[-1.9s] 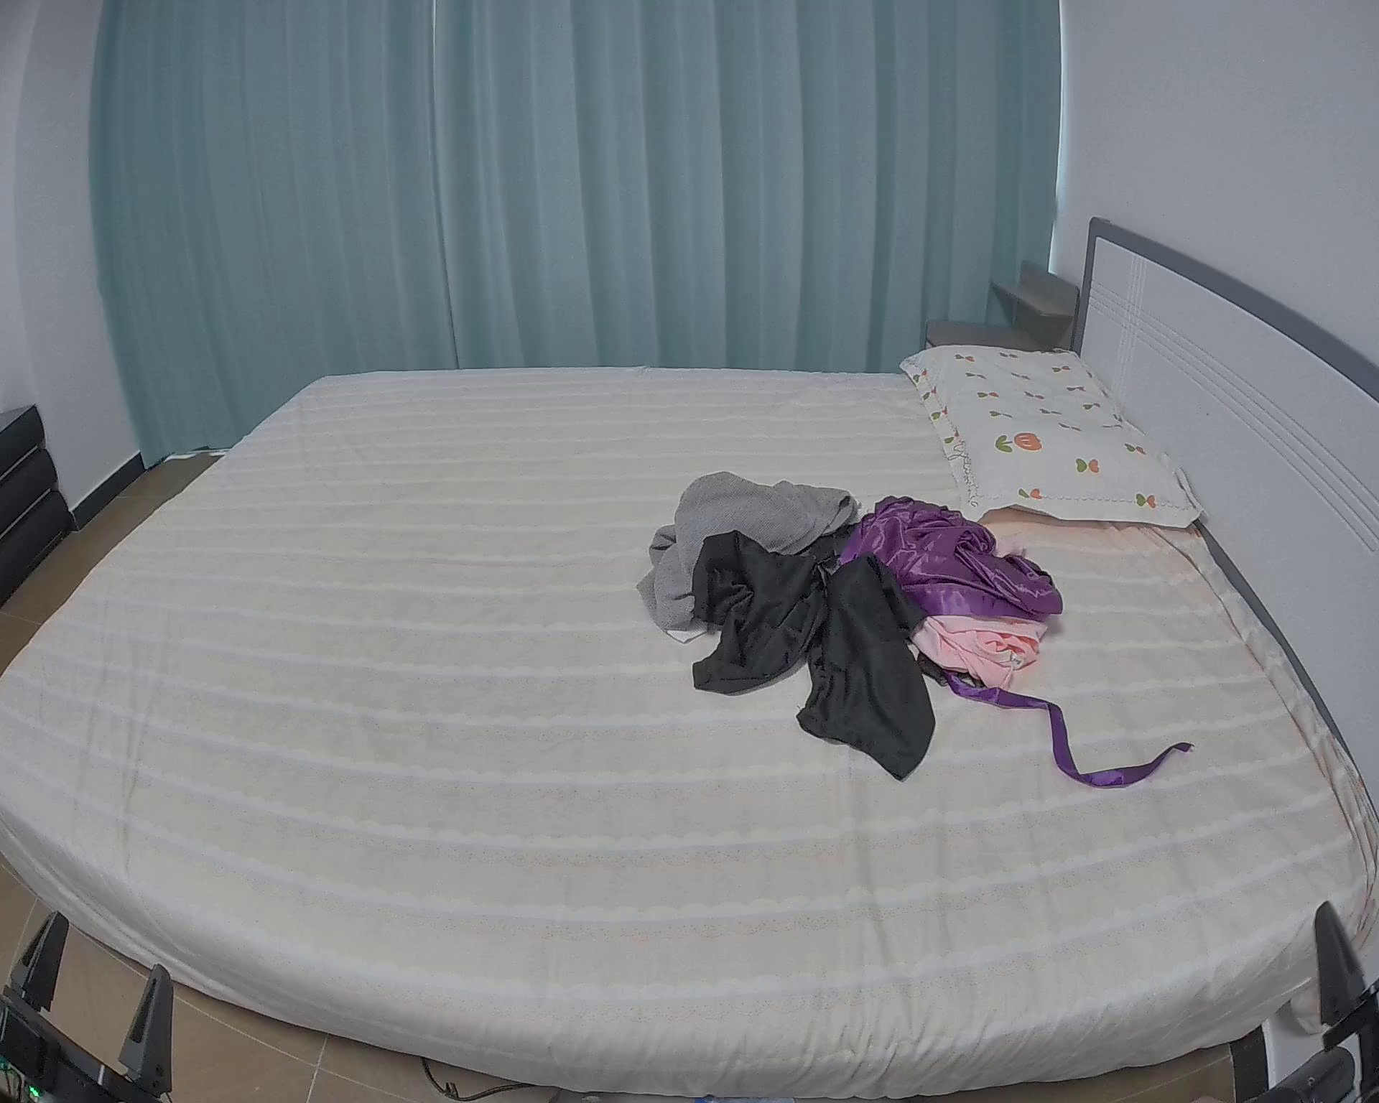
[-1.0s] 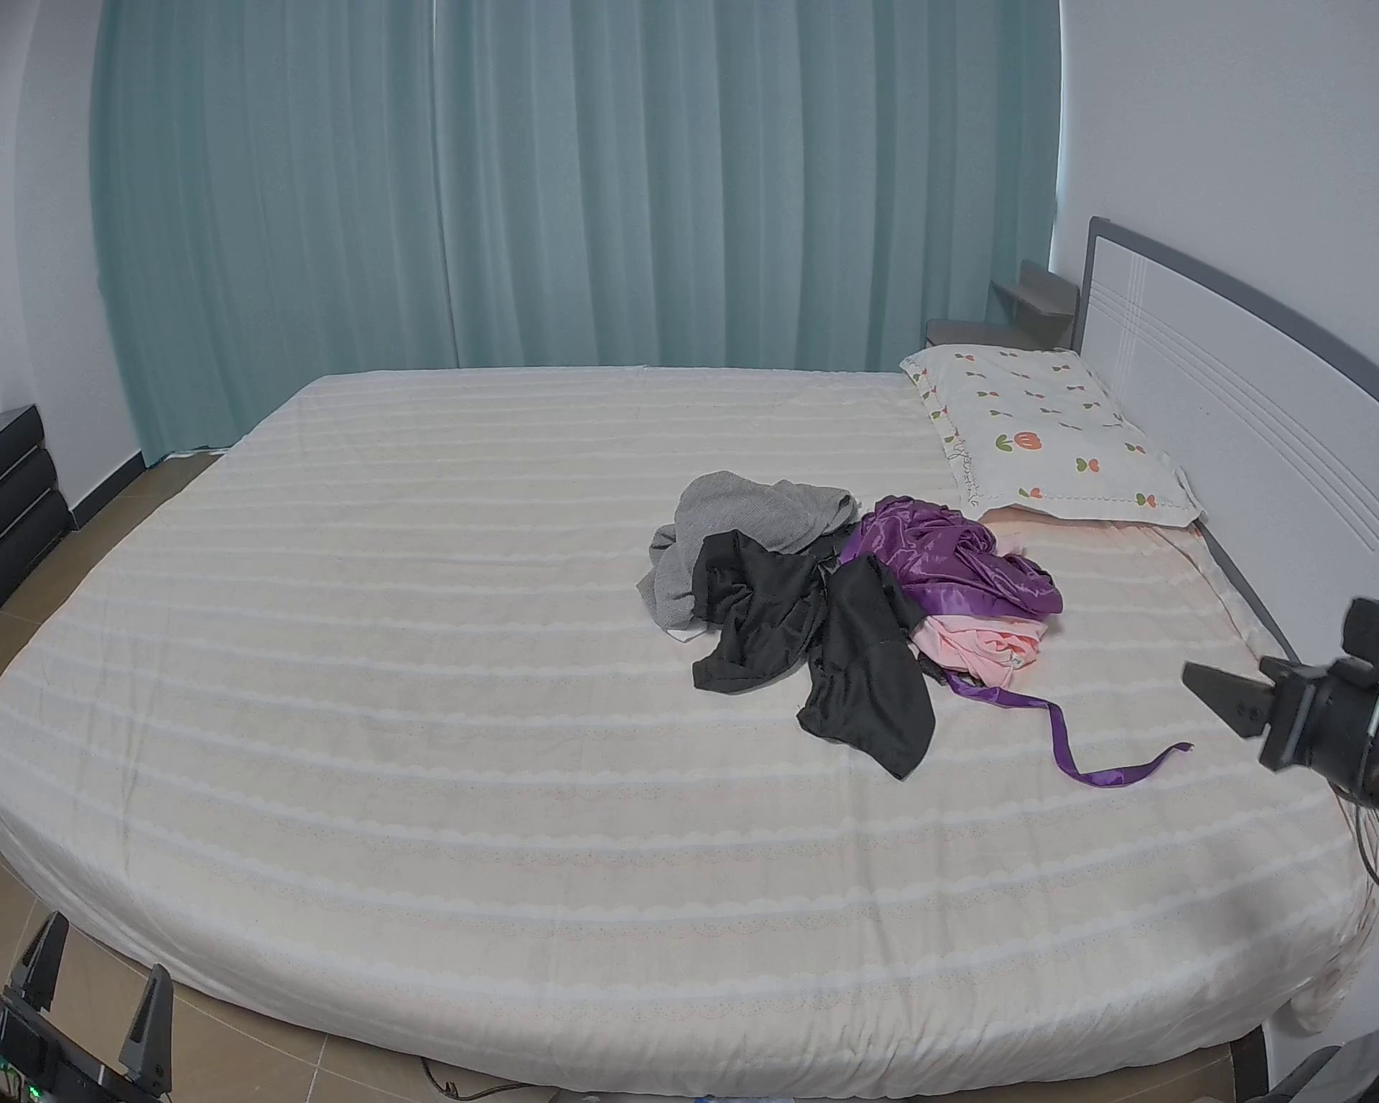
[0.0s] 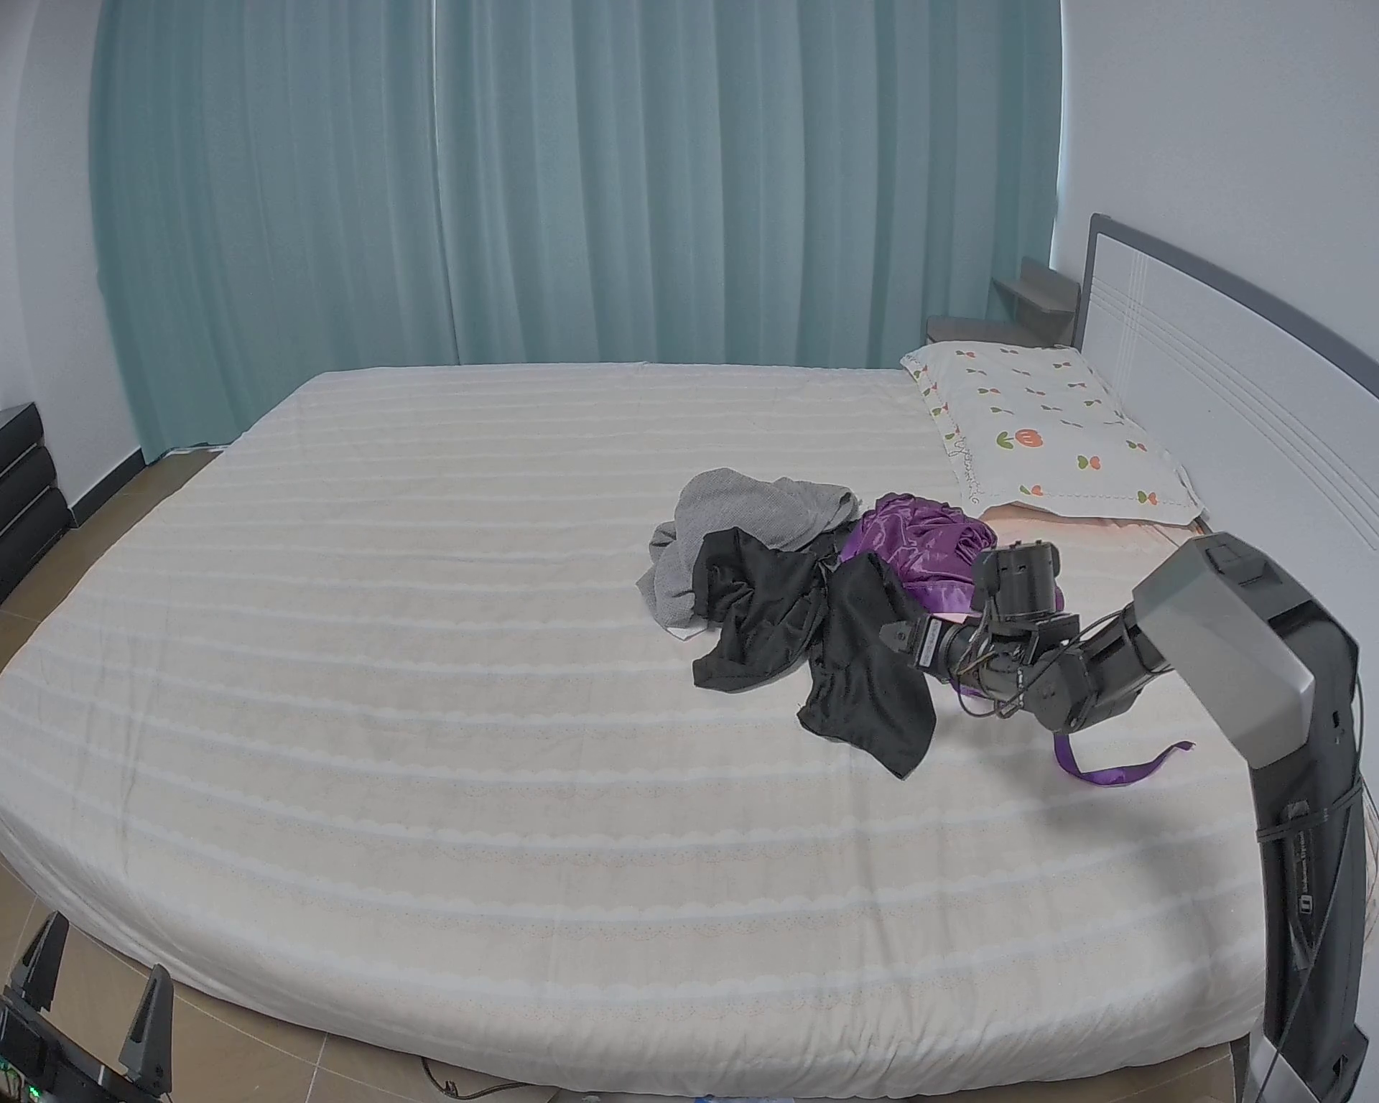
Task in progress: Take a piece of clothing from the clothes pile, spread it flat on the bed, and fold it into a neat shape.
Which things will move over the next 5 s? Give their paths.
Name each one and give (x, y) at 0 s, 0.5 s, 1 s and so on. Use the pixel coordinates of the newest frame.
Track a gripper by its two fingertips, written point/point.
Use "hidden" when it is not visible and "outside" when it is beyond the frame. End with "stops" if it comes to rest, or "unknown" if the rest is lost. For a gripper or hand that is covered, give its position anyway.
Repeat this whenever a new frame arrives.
black T-shirt: (821, 644) (821, 644) (821, 646) (823, 653) (830, 664) (844, 684) (858, 705) (865, 716) (864, 711) stops
robot's left gripper: (66, 918)/(163, 970) (66, 918)/(163, 970) (66, 918)/(163, 970) (66, 918)/(163, 970) (66, 918)/(163, 970) (65, 917)/(162, 969) outside/(67, 872) (179, 815)/(273, 859) (382, 802)/(485, 820) (559, 784)/(661, 796) (631, 758)/(725, 766)
robot's right gripper: (889, 634)/(964, 655) (872, 688)/(944, 714) (895, 707)/(910, 715) (905, 708)/(909, 712) (921, 681)/(925, 685) (947, 614)/(951, 619) (959, 541)/(962, 546) (938, 514)/(941, 520) (928, 514)/(932, 519) (932, 508)/(936, 513) (935, 504)/(939, 510)

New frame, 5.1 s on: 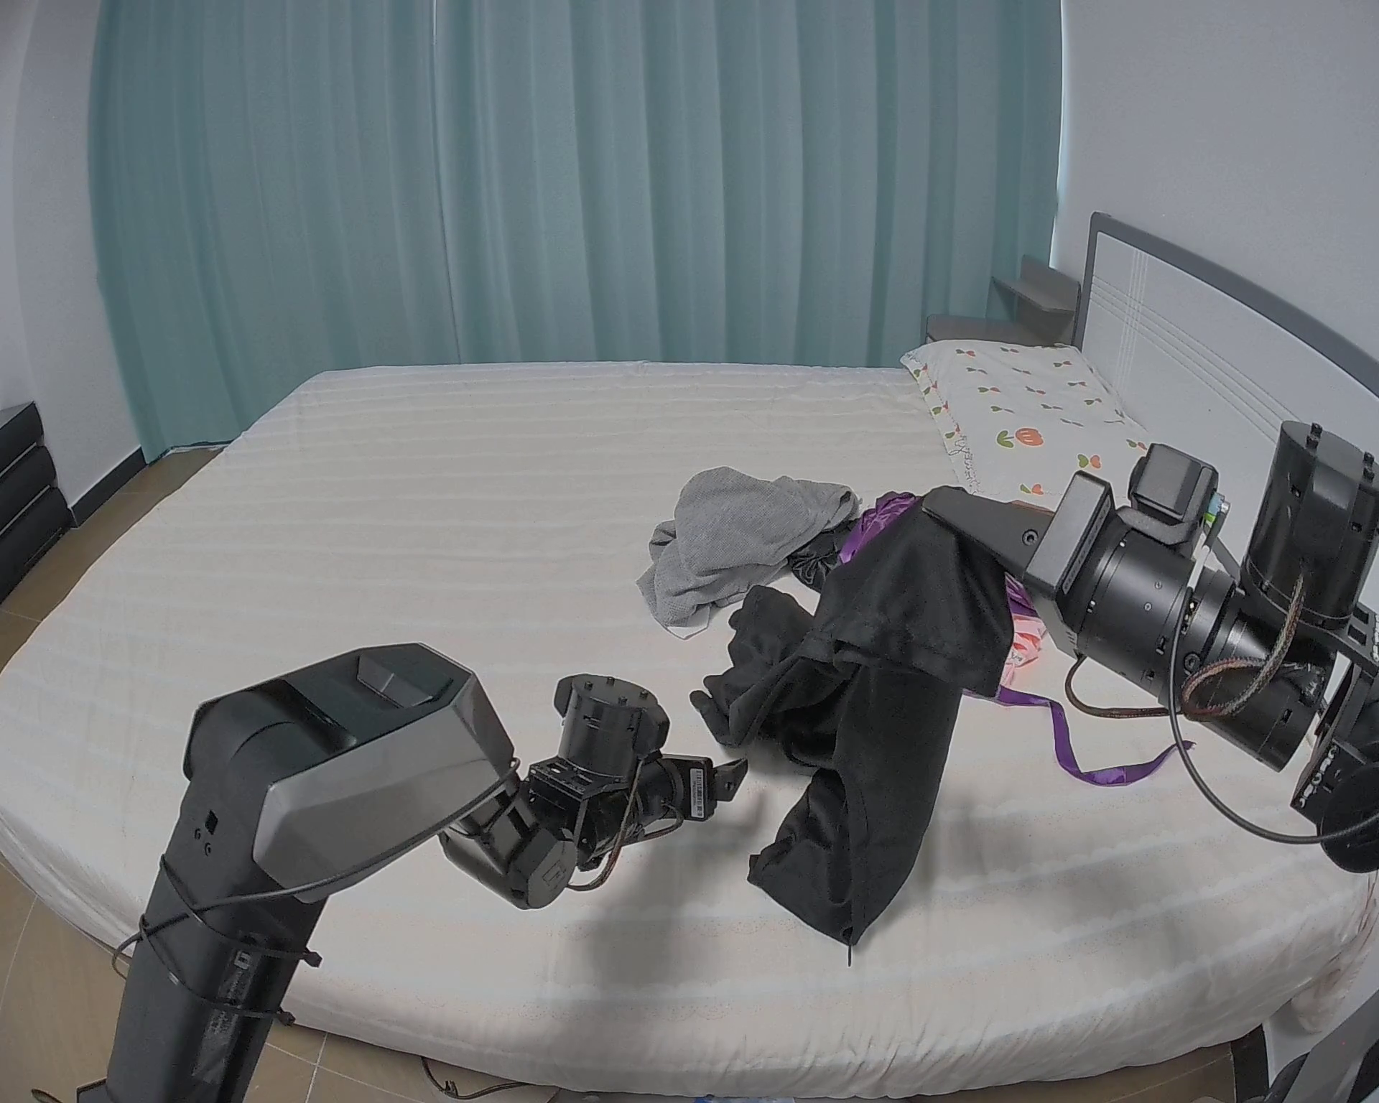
black T-shirt: (862, 704) (860, 700) (865, 701) (849, 693) (802, 692) (780, 749) (769, 765) (767, 755) (768, 752) (778, 757) (793, 764)
robot's left gripper: (641, 755)/(734, 762) (678, 726)/(764, 731) (664, 722)/(670, 722) (577, 605)/(583, 603) (505, 619)/(511, 614) (493, 719)/(498, 715) (504, 741)/(510, 737) (507, 748)/(513, 744) (501, 742)/(506, 738) (497, 729)/(502, 725) (500, 728)/(506, 724)
robot's right gripper: (934, 504)/(938, 509) (932, 497)/(936, 503) (952, 504)/(956, 509) (992, 437)/(996, 443) (990, 540)/(993, 544) (954, 671)/(958, 674) (948, 690)/(953, 693) (952, 684)/(956, 688) (949, 683)/(954, 687) (963, 671)/(967, 674) (966, 663)/(971, 667)

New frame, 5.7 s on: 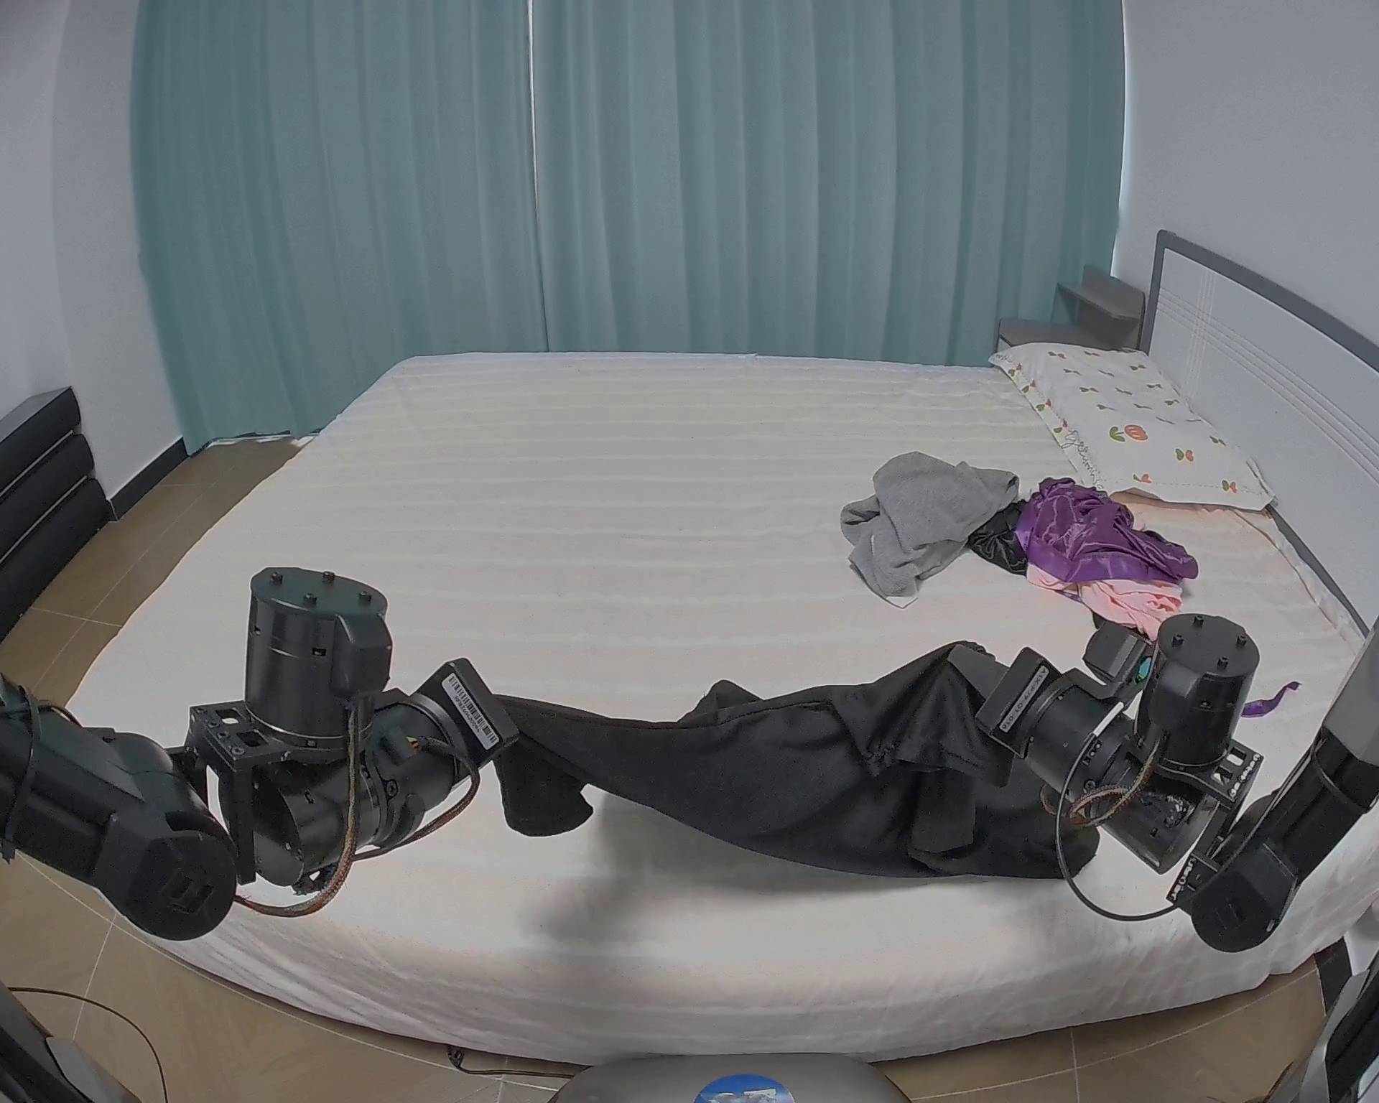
black T-shirt: (814, 776) (814, 780) (814, 784) (814, 788) (797, 751) (790, 702) (780, 702) (780, 712) (781, 711) (785, 695) (788, 680)
robot's left gripper: (498, 719)/(504, 714) (503, 729)/(509, 725) (485, 757)/(492, 753) (475, 766)/(482, 761) (418, 737)/(424, 732) (412, 619)/(418, 612) (429, 626)/(436, 620) (423, 626)/(430, 619) (401, 616)/(407, 609) (402, 519)/(408, 512) (480, 469)/(486, 463)
robot's right gripper: (958, 657)/(963, 660) (954, 662)/(958, 666) (972, 675)/(976, 678) (1010, 676)/(1014, 680) (1129, 624)/(1132, 627) (1219, 435)/(1221, 441) (1196, 436)/(1197, 442) (1203, 452)/(1204, 458) (1278, 419)/(1278, 425) (1219, 304)/(1221, 311) (1083, 308)/(1088, 313)

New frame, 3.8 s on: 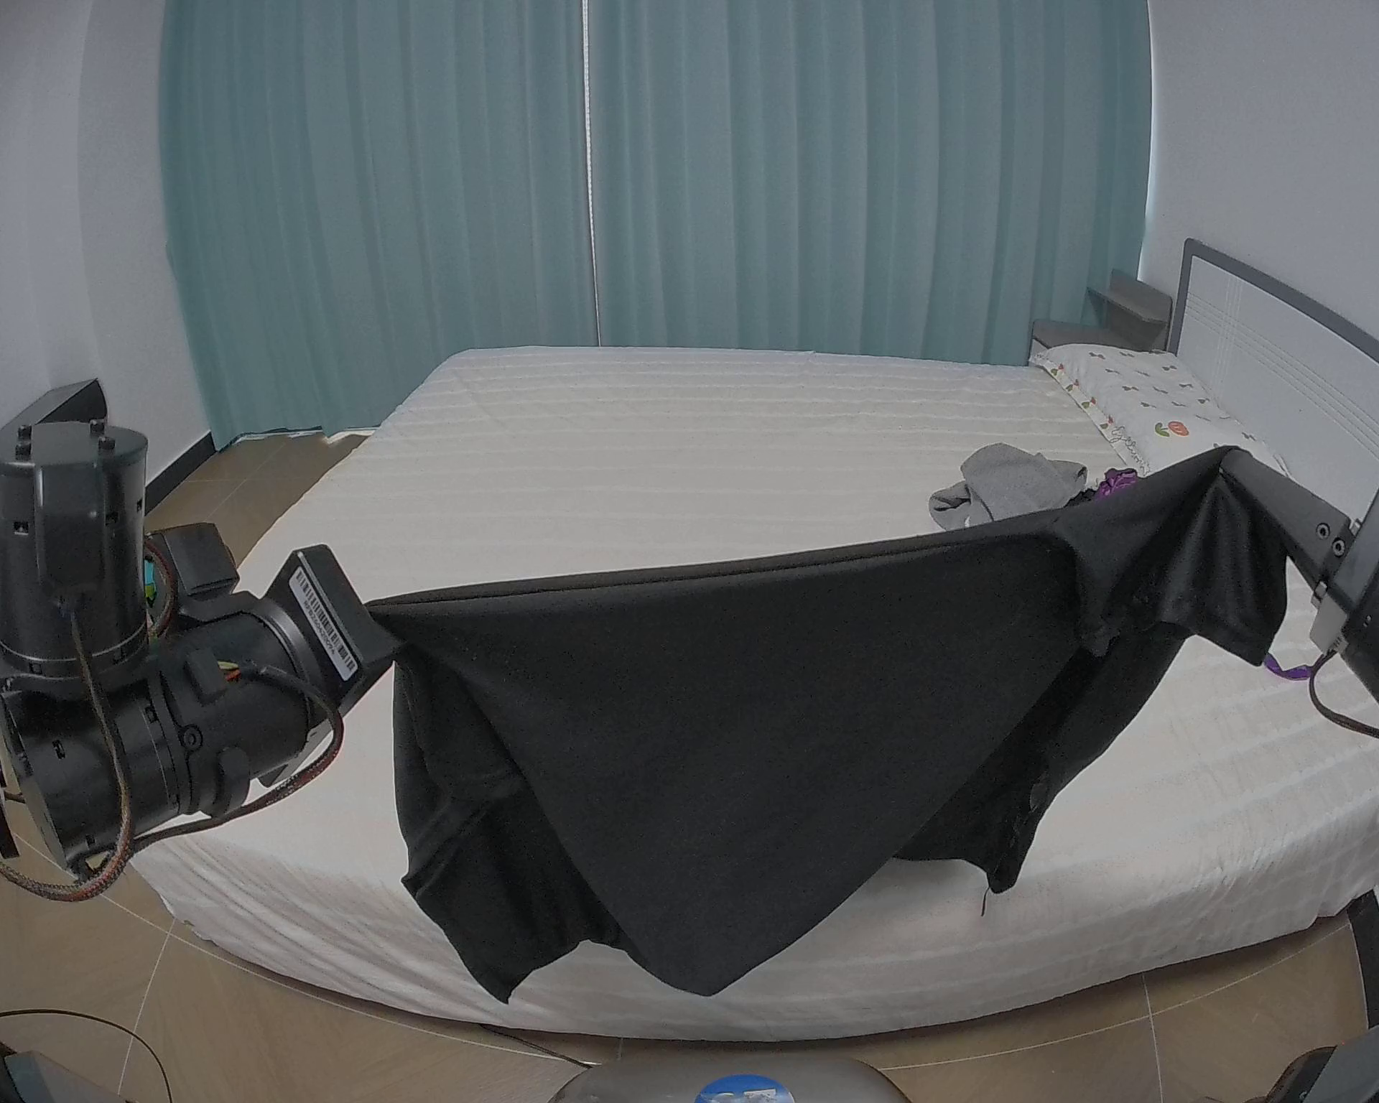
black T-shirt: (780, 717) (783, 702) (787, 686) (786, 717) (780, 805) (780, 838) stops
robot's left gripper: (417, 632)/(423, 626) (385, 564)/(392, 557) (448, 481)/(455, 475) (521, 517)/(527, 512) (569, 616)/(574, 613) (552, 702)/(610, 660) (480, 701)/(543, 637) (458, 766)/(525, 697) (470, 798)/(522, 714) (466, 814)/(518, 730) (466, 818)/(517, 734)
robot's right gripper: (1232, 463)/(1233, 469) (1280, 329)/(1280, 336) (1133, 289)/(1137, 296) (1028, 365)/(1033, 369) (952, 533)/(957, 536) (902, 623)/(957, 653) (949, 553)/(1006, 608) (939, 610)/(1000, 663) (858, 667)/(929, 712) (819, 691)/(891, 731) (920, 604)/(981, 649)

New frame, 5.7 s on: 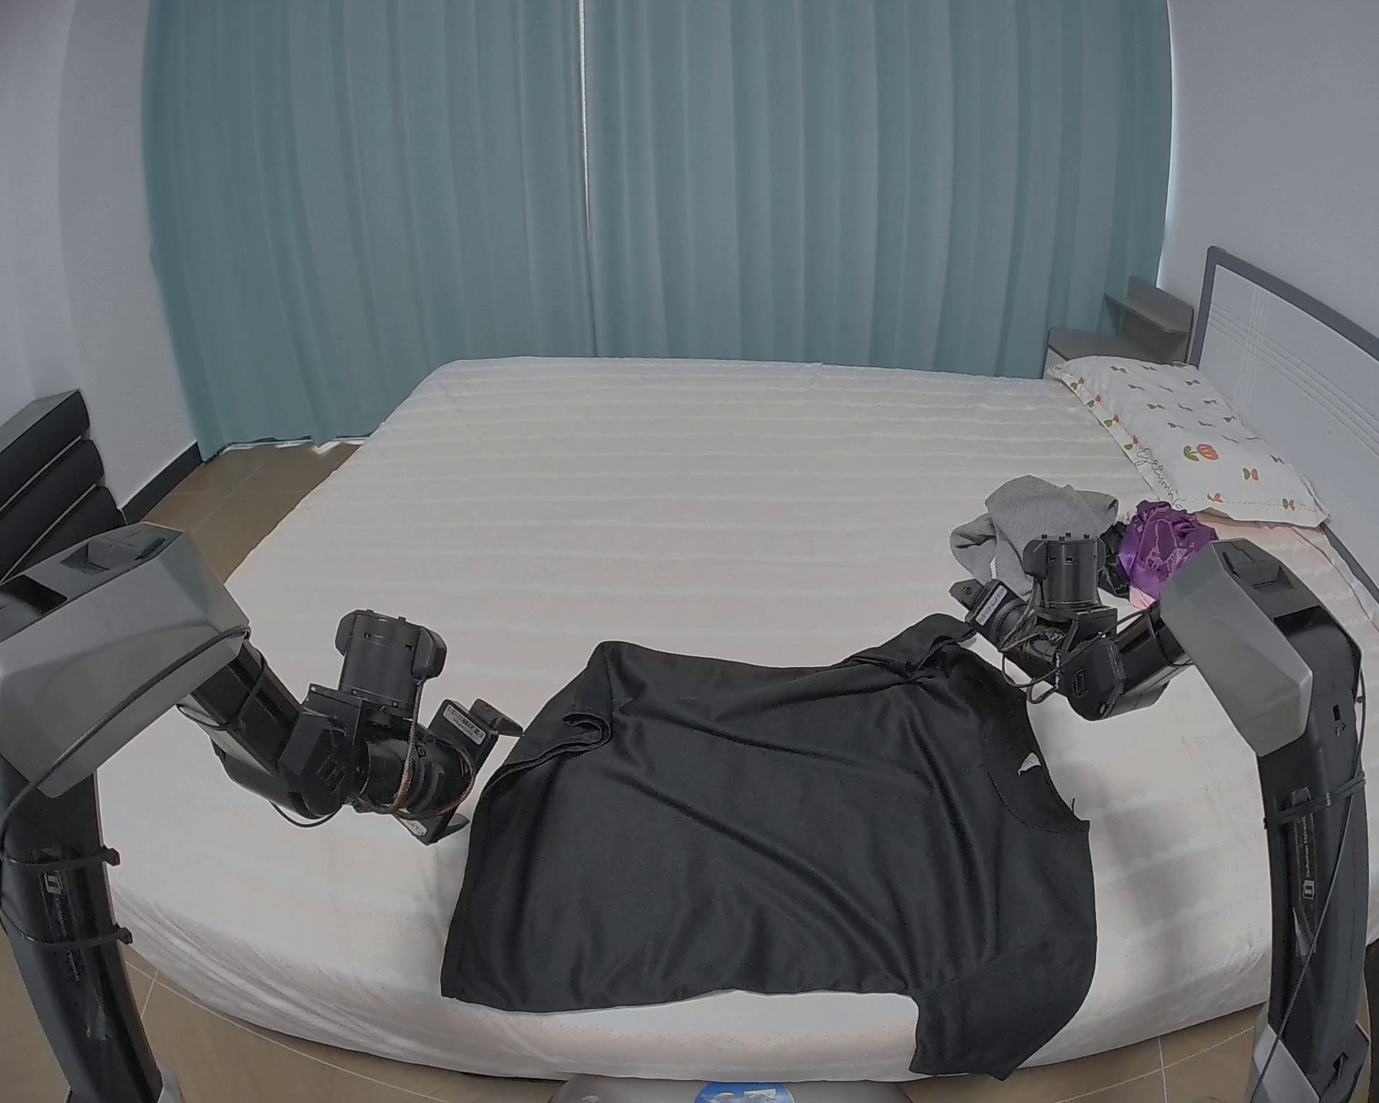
black T-shirt: (784, 834) (784, 834) (784, 834) (782, 805) (754, 795) (729, 811) (717, 831) stops
robot's left gripper: (466, 818)/(517, 734) (461, 826)/(513, 741) (454, 838)/(506, 753) (451, 838)/(503, 753) (451, 832)/(503, 746) (448, 824)/(499, 737) (453, 806)/(507, 721) (475, 736)/(536, 665) (490, 706)/(555, 649) (501, 720)/(550, 681) (474, 663)/(478, 659)
robot's right gripper: (955, 595)/(1013, 645) (948, 656)/(1000, 723) (988, 696)/(1023, 771) (994, 714)/(1028, 789) (996, 716)/(1031, 791) (992, 724)/(1027, 799) (988, 729)/(1024, 803) (981, 741)/(1018, 813) stops

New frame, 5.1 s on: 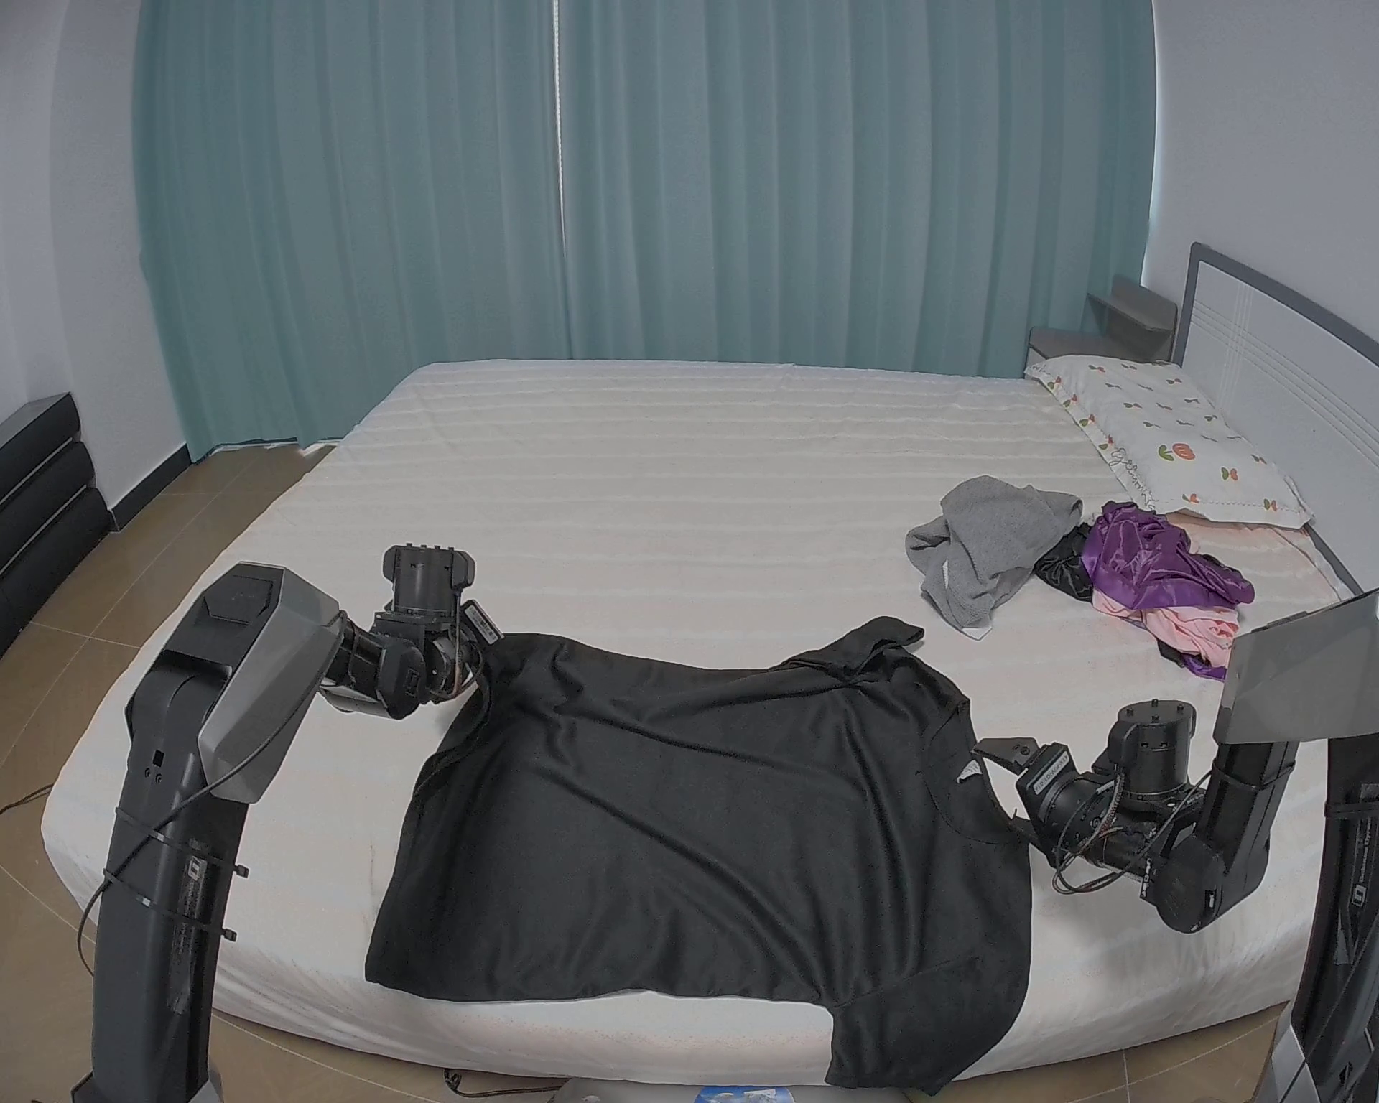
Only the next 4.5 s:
black T-shirt: (713, 832) (709, 825) (707, 823) (705, 823) (705, 823) (707, 796) (709, 778) (709, 786) (709, 801) (709, 801)
robot's left gripper: (462, 647)/(465, 644) (439, 617)/(443, 614) (426, 612)/(430, 609) (407, 613)/(411, 609) (407, 620)/(411, 617) (408, 619)/(412, 616) (391, 576)/(395, 572) (418, 590)/(422, 587) (394, 649)/(450, 600) (362, 694)/(421, 638)
robot's right gripper: (980, 749)/(1015, 821) (952, 721)/(991, 789) (924, 649)/(978, 702) (878, 632)/(943, 669) (870, 663)/(906, 675) (926, 607)/(930, 609) (967, 524)/(971, 526) (942, 599)/(946, 601) (909, 606)/(969, 640) (943, 634)/(1003, 678)

